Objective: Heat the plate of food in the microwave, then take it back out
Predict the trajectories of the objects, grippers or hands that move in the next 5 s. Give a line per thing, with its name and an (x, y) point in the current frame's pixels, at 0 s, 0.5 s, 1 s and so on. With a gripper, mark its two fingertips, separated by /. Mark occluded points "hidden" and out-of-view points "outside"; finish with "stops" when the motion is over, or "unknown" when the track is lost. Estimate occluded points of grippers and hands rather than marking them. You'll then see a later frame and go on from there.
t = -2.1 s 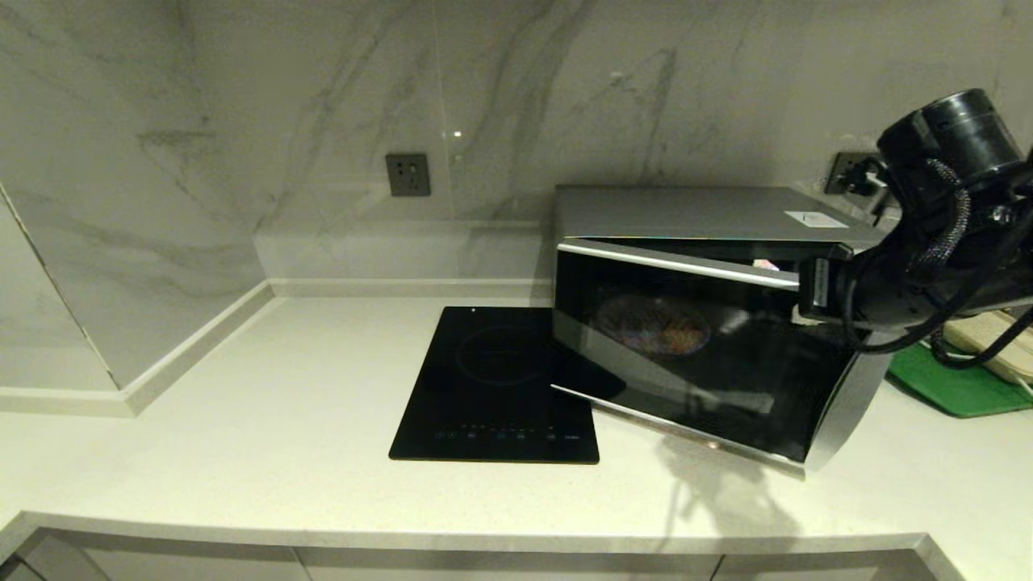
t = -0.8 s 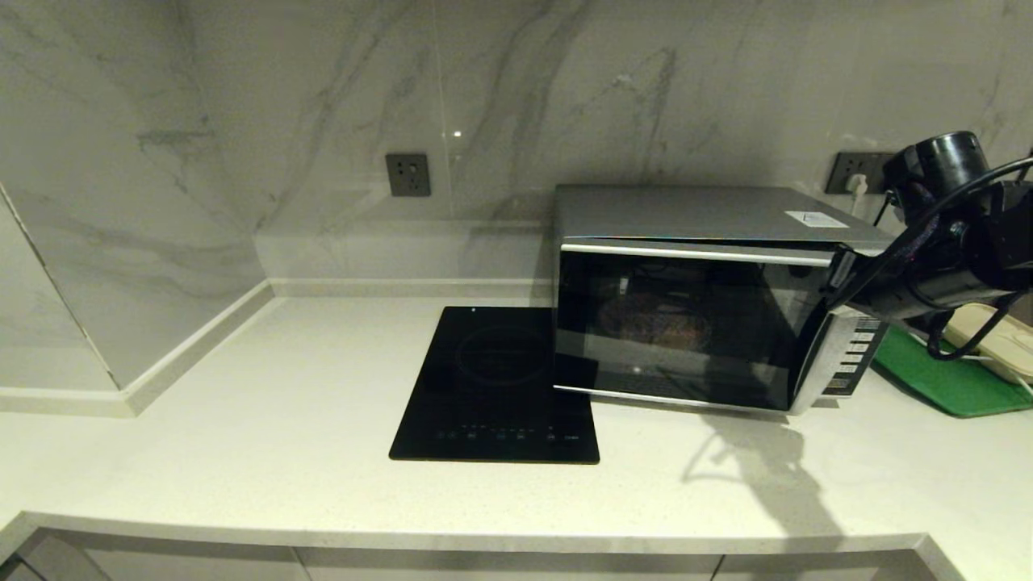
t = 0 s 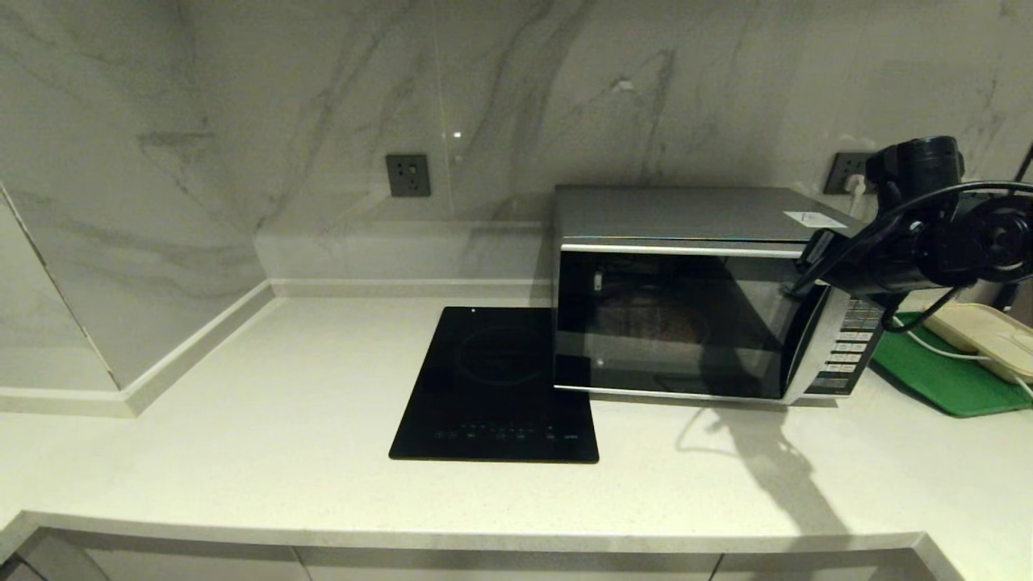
robot's right gripper: (816, 272)/(818, 273) (814, 269)/(816, 270) (809, 256)/(811, 257) (807, 263)/(808, 264) (877, 299)/(879, 300) (954, 386)/(955, 388) (912, 431)/(913, 433) (876, 431)/(876, 433) (860, 419)/(860, 420) (832, 391)/(833, 392) (831, 389)/(831, 390)

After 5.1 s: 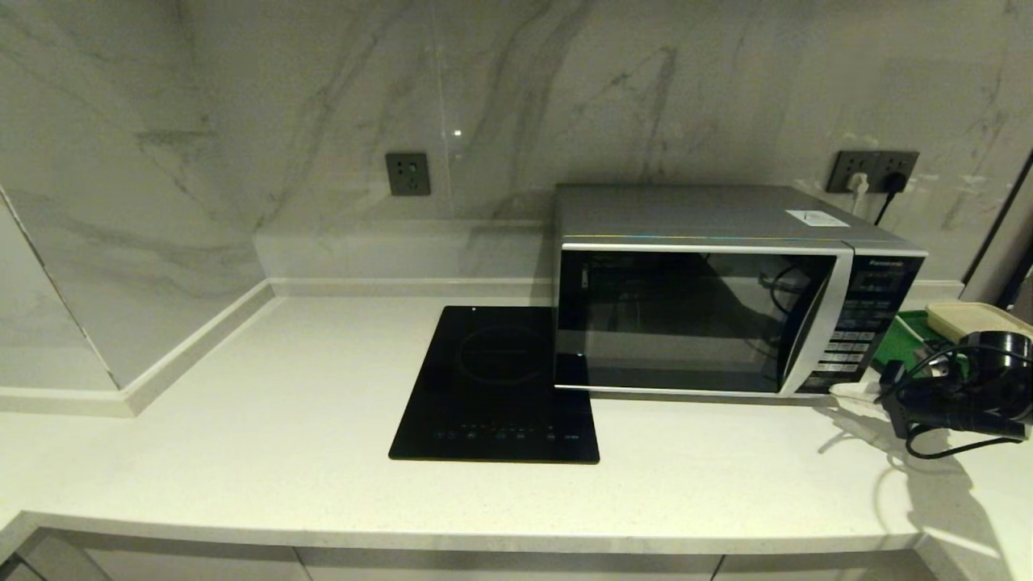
robot's right gripper: (831, 389)/(832, 390) (832, 387)/(832, 388) (831, 386)/(831, 387) (832, 394)/(833, 395) (878, 407)/(879, 408) (991, 316)/(992, 317) outside outside outside outside outside

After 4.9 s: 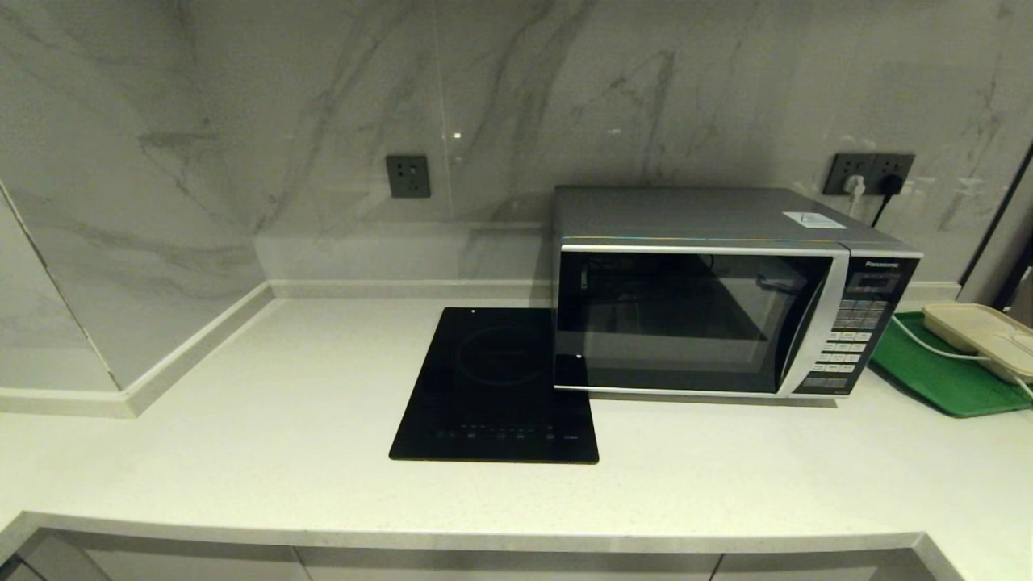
robot's right gripper: outside outside outside outside outside outside outside (981, 294)/(985, 294) (874, 328)/(908, 331) (816, 337)/(887, 348) (786, 329)/(859, 342)

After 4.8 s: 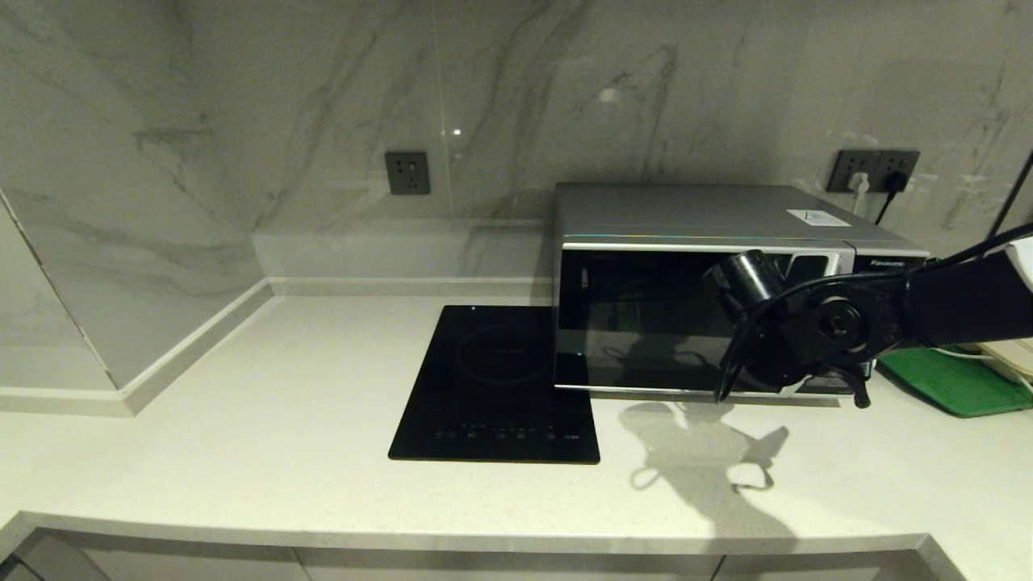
microwave door with dark glass and silver handle: (692, 318) (692, 318) (692, 318) (692, 318) (694, 318) (714, 330) (719, 334) stops
robot's right gripper: (793, 334)/(866, 346) (791, 322)/(864, 337) (807, 323)/(880, 340) (818, 324)/(892, 342) (822, 330)/(897, 352) (852, 353)/(939, 379) (816, 355)/(907, 381) (802, 342)/(847, 352) (852, 249)/(855, 250) (815, 224)/(817, 225) (838, 238)/(840, 239)

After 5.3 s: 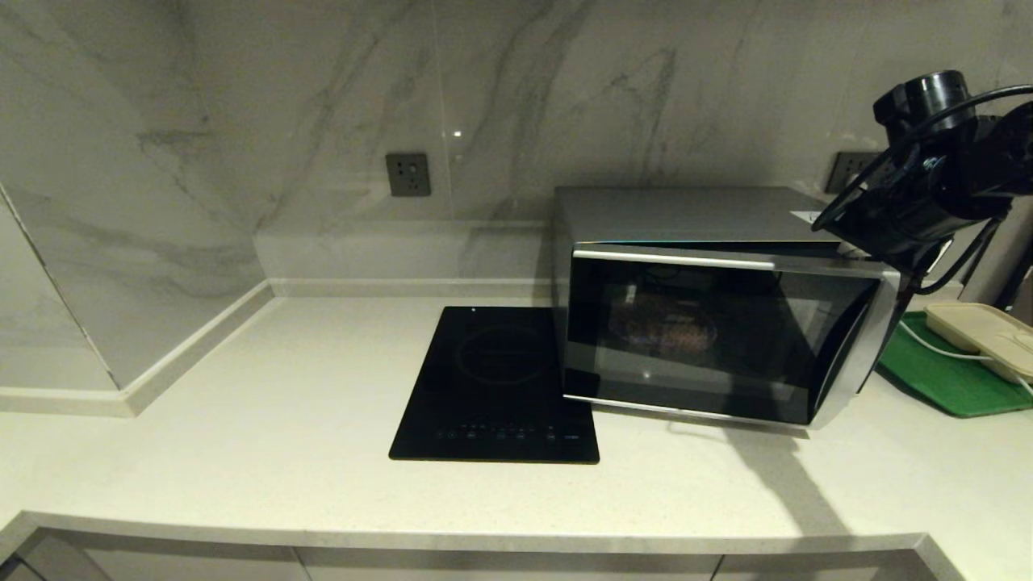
microwave door with dark glass and silver handle: (720, 336) (723, 339) (734, 352) (741, 392) (706, 431) (621, 449) (575, 452) (605, 451) (634, 450) (627, 451) (605, 452)
robot's right gripper: (846, 247)/(848, 248) (848, 258)/(850, 259) (870, 276)/(873, 277) (943, 340)/(946, 341) (965, 363)/(968, 364) (912, 383)/(915, 384) (869, 398)/(872, 399) (851, 420)/(853, 420) (757, 452)/(760, 451) (728, 477)/(731, 476) (697, 467)/(700, 466)

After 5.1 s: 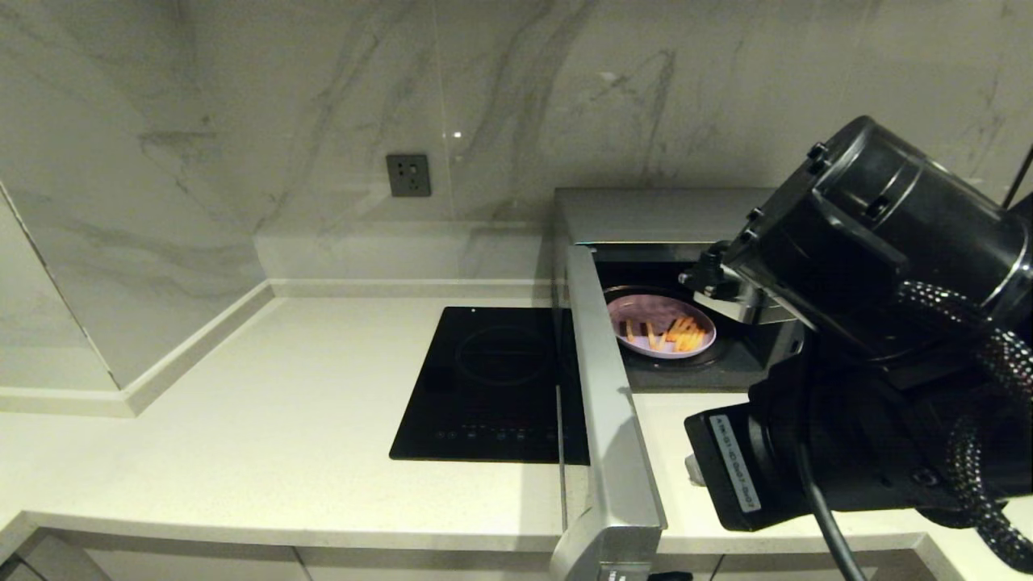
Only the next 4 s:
microwave door with dark glass and silver handle: (602, 452) (618, 452) stops
robot's right gripper: (701, 461)/(703, 460) (718, 459)/(722, 458) (747, 409)/(750, 410) (762, 328)/(799, 354) (715, 322)/(764, 363) (696, 330)/(747, 369) (697, 340)/(746, 379) stops

